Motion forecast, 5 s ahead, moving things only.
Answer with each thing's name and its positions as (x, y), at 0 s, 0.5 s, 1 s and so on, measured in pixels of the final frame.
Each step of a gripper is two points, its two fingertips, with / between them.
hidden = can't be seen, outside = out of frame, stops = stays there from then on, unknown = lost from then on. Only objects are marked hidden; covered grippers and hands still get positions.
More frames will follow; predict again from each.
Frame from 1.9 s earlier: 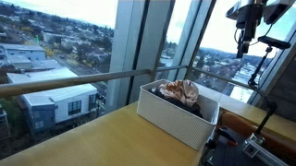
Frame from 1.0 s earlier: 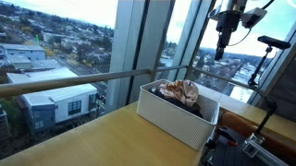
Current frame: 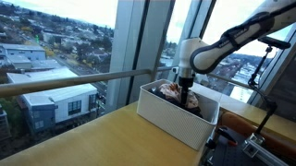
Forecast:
peach printed shirt: (179, 96) (183, 101) (187, 93) (194, 69) (193, 37) (168, 24) (161, 42) (155, 61) (149, 80) (144, 105) (139, 130)
dark navy garment: (178, 104) (179, 107) (182, 102) (187, 88) (189, 64) (182, 48) (168, 70) (154, 92) (143, 113) (141, 131) (139, 148)
gripper: (203, 106)/(201, 113) (206, 125)/(205, 130) (211, 116)/(210, 117) (217, 84)/(217, 84) (218, 49)/(218, 49) (220, 2)/(220, 2) (197, 4)/(197, 4) (181, 53)/(181, 53) (179, 76)/(179, 77) (181, 74)/(180, 78) (189, 67)/(188, 70)

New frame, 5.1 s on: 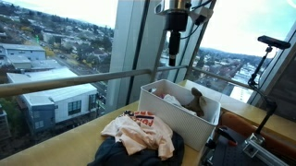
cream knit towel: (178, 106) (178, 106) (178, 106) (178, 108) (178, 112) (178, 111) (181, 107) (182, 94) (184, 69) (188, 36) (213, 5)
purple checkered garment: hidden hidden hidden hidden hidden hidden hidden hidden (173, 88) (170, 69) (175, 58)
pink cloth: (166, 101) (166, 101) (166, 101) (166, 102) (166, 104) (166, 104) (166, 102) (166, 88) (165, 62) (161, 32) (166, 0)
brown plush animal: (195, 104) (195, 104) (195, 104) (195, 104) (195, 105) (195, 105) (199, 105) (202, 111) (199, 114) (196, 113) (196, 113)
gripper: (191, 67)/(190, 70) (195, 78)/(194, 82) (194, 95)/(193, 101) (191, 110)/(189, 117) (191, 117)/(190, 123) (192, 119)/(191, 122) (194, 117)/(194, 117) (201, 100)/(201, 100) (205, 69)/(205, 69) (206, 35)/(206, 35) outside

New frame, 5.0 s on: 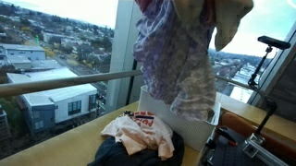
cream knit towel: (213, 5) (220, 0) (190, 2) (203, 13) (155, 16) (155, 29) (157, 65) (154, 88) (145, 103) (136, 130) (136, 131)
purple checkered garment: (175, 58) (169, 79) (144, 83) (135, 92) (120, 102) (132, 108) (132, 131) (127, 141) (123, 146) (118, 151) (118, 151)
pink cloth: (166, 0) (161, 0) (143, 0) (139, 0) (104, 0) (127, 21) (127, 56) (123, 79) (118, 95) (118, 125) (118, 125)
gripper: outside outside outside outside outside (182, 18)/(182, 18) (181, 62)/(181, 62) (176, 76)/(176, 76) (172, 78)/(172, 81) (184, 62)/(184, 68) (199, 71)/(197, 74)

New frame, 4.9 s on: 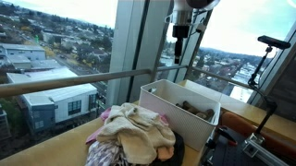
off-white towel: hidden hidden hidden hidden hidden hidden hidden (160, 92) (158, 62) (156, 64) (155, 101)
gripper: (198, 65)/(197, 70) (191, 76)/(187, 80) (183, 89)/(177, 94) (185, 99)/(178, 106) (182, 103)/(175, 108) (178, 108)/(171, 112) (179, 105)/(176, 107) (182, 84)/(181, 84) (184, 51)/(182, 52) (183, 36)/(182, 37) (177, 76)/(176, 77)

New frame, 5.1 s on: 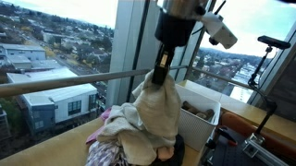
off-white towel: (155, 107) (153, 124) stops
brown plush animal: (196, 113) (196, 113) (196, 113) (196, 113) (195, 113) (195, 115) (193, 112) (187, 97) (182, 82) (163, 87) (136, 105)
gripper: (176, 80)/(175, 82) (175, 88)/(172, 93) (193, 73)/(187, 81) (211, 92)/(206, 99) (214, 112)/(209, 120) (215, 121)/(211, 129) (214, 126)/(213, 131) (207, 115)/(207, 115) (200, 89)/(200, 89) (187, 88)/(187, 88) (159, 100)/(159, 100)

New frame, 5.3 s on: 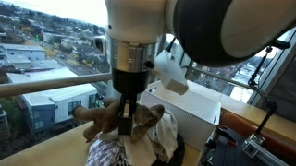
cream knit towel: (136, 134) (135, 135) (134, 135) (134, 135) (134, 135) (134, 135) (134, 135) (134, 135) (135, 137) (132, 150) (127, 164)
pink cloth: (118, 125) (118, 125) (118, 125) (118, 125) (118, 125) (118, 125) (118, 125) (118, 125) (118, 125) (112, 135) (104, 148)
off-white towel: (153, 125) (154, 129) (153, 127) (153, 127) (153, 127) (153, 127) (153, 127) (153, 127) (155, 132) (157, 136) hidden
brown plush animal: (119, 120) (119, 153) (121, 155) (125, 163) (125, 164) (125, 164) (125, 164) (125, 164) (126, 164) (126, 164) hidden
gripper: (149, 111)/(149, 111) (150, 133)/(149, 141) (154, 106)/(150, 120) (161, 84)/(156, 95) (162, 83)/(156, 92) (162, 83)/(156, 92) (160, 82)/(155, 92) (156, 104)/(150, 119) (159, 117)/(153, 134) (159, 139)/(155, 150) (150, 160)/outside

